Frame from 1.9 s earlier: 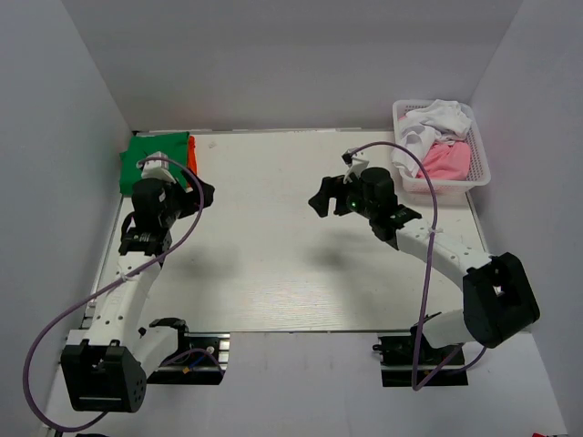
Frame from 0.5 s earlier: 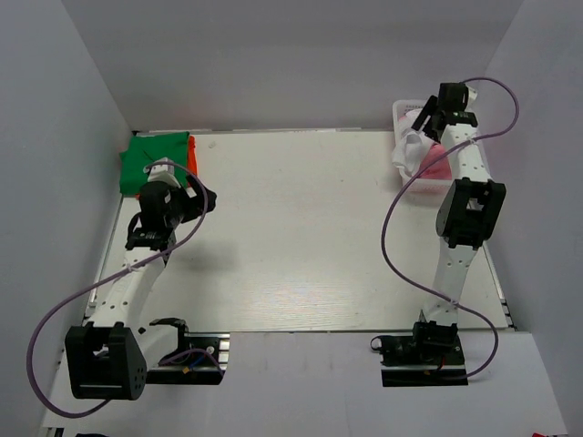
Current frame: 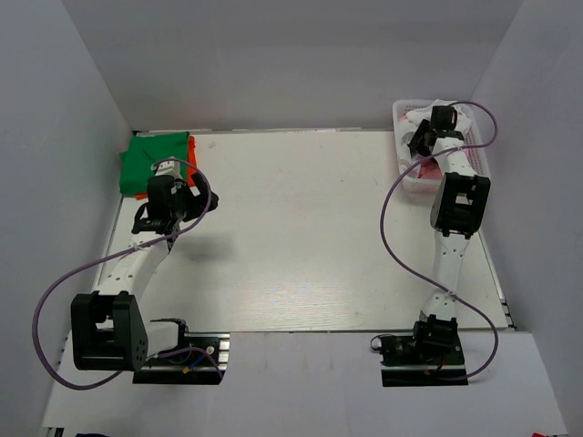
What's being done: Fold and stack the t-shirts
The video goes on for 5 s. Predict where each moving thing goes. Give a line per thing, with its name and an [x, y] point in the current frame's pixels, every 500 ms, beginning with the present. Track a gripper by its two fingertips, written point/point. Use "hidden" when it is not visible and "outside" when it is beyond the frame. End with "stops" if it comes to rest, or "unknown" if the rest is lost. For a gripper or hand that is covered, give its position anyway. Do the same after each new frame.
white t-shirt: [431, 133] [430, 133] [441, 85] [359, 135] [291, 183] [287, 213] [286, 223] [286, 223] [288, 203] [288, 196] [288, 196]
pink t-shirt: [439, 153] [439, 152] [436, 112] [353, 159] [296, 204] [310, 218] [314, 223] [314, 223] [321, 170] [354, 100] [455, 102]
robot's left gripper: [192, 207]/[217, 197] [193, 204]/[218, 194] [191, 192]/[217, 184] [194, 191]/[219, 183] [187, 200]/[210, 186] [201, 217]/[222, 202] [222, 217]/[242, 205] [223, 216]/[244, 206] [217, 208]/[239, 199] [213, 211]/[237, 202] [212, 216]/[236, 206]
robot's right gripper: [415, 150]/[433, 159] [431, 136]/[432, 136] [464, 55]/[465, 55] [363, 76]/[364, 75] [301, 159]/[318, 147] [317, 194]/[342, 186] [310, 179]/[336, 176] [312, 193]/[312, 193] [320, 119]/[320, 119] [385, 28]/[385, 28] [480, 33]/[480, 33]

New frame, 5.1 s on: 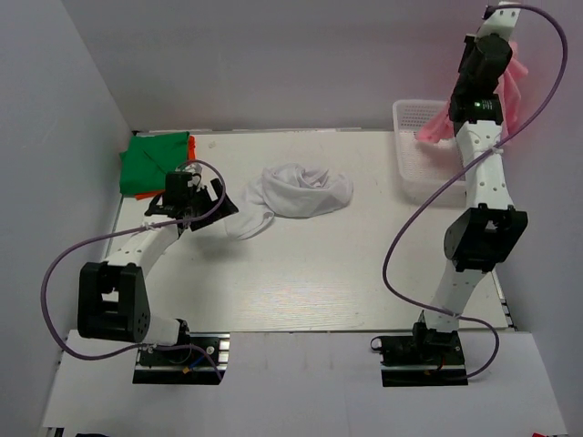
white t-shirt: [288, 196] [288, 196] [288, 196] [288, 196] [288, 197] [287, 197] [289, 191] [289, 188] [288, 209] [301, 239] [298, 239]
pink t-shirt: [479, 102] [435, 151] stops
robot's left gripper: [214, 220]/[237, 209] [216, 222]/[239, 210] [214, 229]/[238, 218] [222, 232]/[241, 225] [238, 230]/[238, 230] [236, 226]/[236, 226] [228, 198]/[228, 198] [164, 159]/[164, 159] [158, 143]/[158, 143] [211, 207]/[218, 203] [195, 213]/[221, 199]
robot's right gripper: [485, 48]/[485, 48] [444, 130]/[444, 130] [420, 125]/[448, 128] [365, 151]/[393, 152] [342, 204]/[367, 205] [331, 193]/[339, 193] [341, 174]/[341, 174] [384, 139]/[384, 139] [383, 130]/[383, 130] [336, 181]/[361, 182] [342, 209]/[366, 212]

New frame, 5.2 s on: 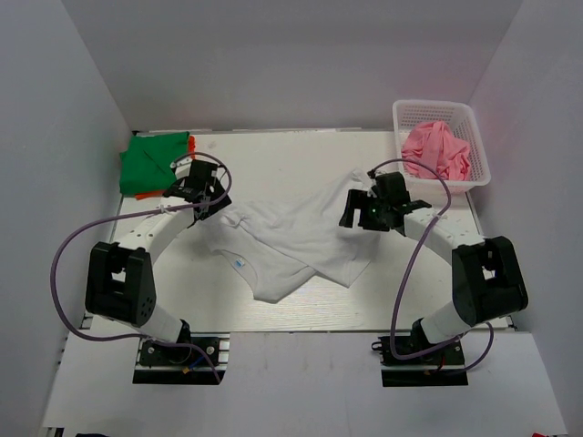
white t-shirt: [297, 239] [297, 239] [297, 239] [297, 239] [297, 239] [290, 234] [282, 221] [273, 207] [275, 229] [281, 230] [290, 225]
robot's left gripper: [195, 218]/[221, 204] [212, 223]/[213, 222] [210, 217]/[210, 217] [210, 214]/[210, 214] [209, 214]/[209, 214] [203, 199]/[203, 199] [151, 154]/[151, 154] [91, 151]/[91, 151] [151, 114]/[151, 114] [211, 160]/[229, 150] [209, 173]/[233, 162]
robot's right gripper: [341, 223]/[364, 226] [337, 235]/[359, 238] [336, 240]/[359, 242] [339, 240]/[343, 240] [343, 246]/[346, 246] [355, 212]/[355, 212] [401, 146]/[401, 146] [453, 137]/[453, 137] [417, 119]/[417, 119] [359, 158]/[366, 160] [346, 161]/[370, 165]

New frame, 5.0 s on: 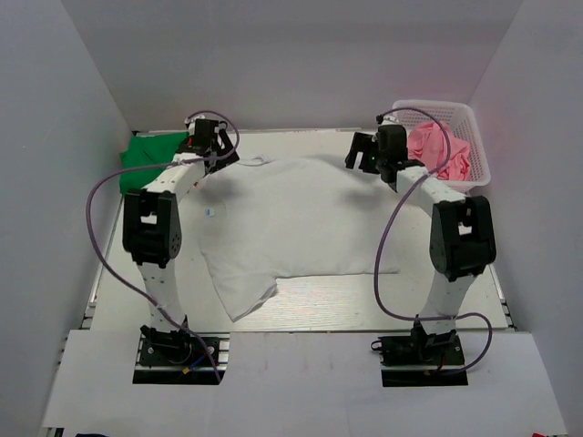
white t-shirt: [290, 225] [290, 225] [289, 224] [289, 224] [289, 224] [289, 222] [291, 221] [291, 219] [291, 216] [291, 216] [291, 193]
robot's left gripper: [208, 171]/[232, 159] [214, 203]/[238, 193] [217, 200]/[240, 189] [215, 192]/[239, 182] [223, 205]/[246, 194] [221, 213]/[245, 202] [219, 213]/[243, 203] [219, 213]/[243, 203] [217, 205]/[242, 196] [220, 195]/[244, 186] [224, 165]/[247, 158]
robot's right gripper: [346, 160]/[371, 164] [348, 191]/[372, 196] [339, 148]/[362, 154] [351, 197]/[375, 197] [354, 200]/[368, 200] [361, 195]/[361, 195] [363, 188]/[363, 188] [365, 151]/[365, 151] [350, 152]/[375, 156] [341, 193]/[365, 197] [339, 167]/[362, 171]

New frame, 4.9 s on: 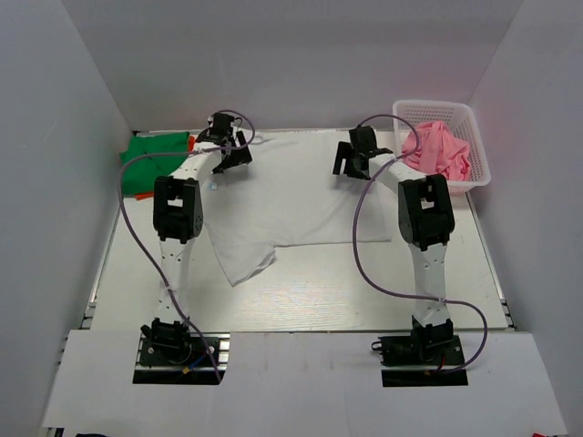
white t-shirt: [291, 194] [290, 189] [290, 188] [290, 188] [290, 188] [290, 188] [291, 185] [293, 179] [292, 170] [291, 168] [290, 175]
robot's left gripper: [222, 171]/[246, 163] [217, 185]/[242, 177] [212, 278]/[238, 264] [231, 279]/[242, 272] [228, 270]/[228, 270] [224, 255]/[224, 255] [228, 235]/[228, 235] [232, 192]/[232, 192] [229, 160]/[229, 160] [212, 159]/[235, 147] [217, 192]/[240, 180]
robot's right gripper: [339, 173]/[362, 177] [340, 176]/[365, 178] [347, 194]/[371, 200] [354, 191]/[379, 198] [368, 220]/[393, 229] [369, 231]/[392, 241] [379, 230]/[379, 230] [374, 199]/[374, 199] [370, 171]/[370, 171] [358, 157]/[380, 165] [341, 174]/[365, 181]

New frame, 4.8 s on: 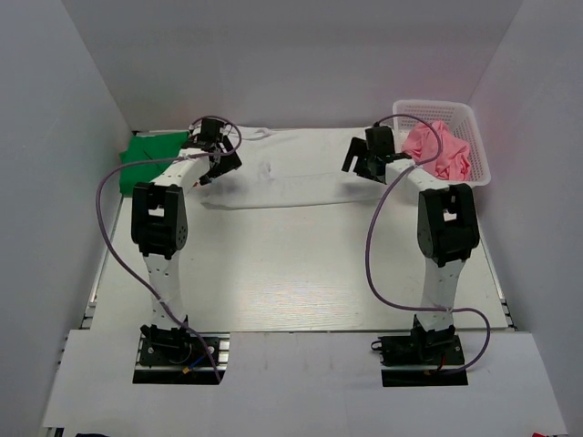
white t-shirt: [291, 168] [289, 185] [284, 210] [281, 224] stops
robot's left gripper: [211, 180]/[235, 168] [212, 210]/[235, 198] [202, 258]/[227, 242] [200, 182]/[223, 167] [198, 187]/[219, 174] [207, 182]/[222, 172] [204, 173]/[218, 164] [214, 175]/[215, 174] [216, 172]/[216, 172] [218, 167]/[218, 167] [217, 166]/[217, 166]
robot's right gripper: [346, 168]/[369, 175] [342, 191]/[365, 197] [345, 230]/[370, 235] [342, 178]/[367, 184] [346, 164]/[370, 171] [348, 168]/[371, 175] [348, 170]/[371, 177] [350, 170]/[373, 177] [350, 164]/[373, 172] [352, 159]/[366, 163] [360, 165]/[362, 166]

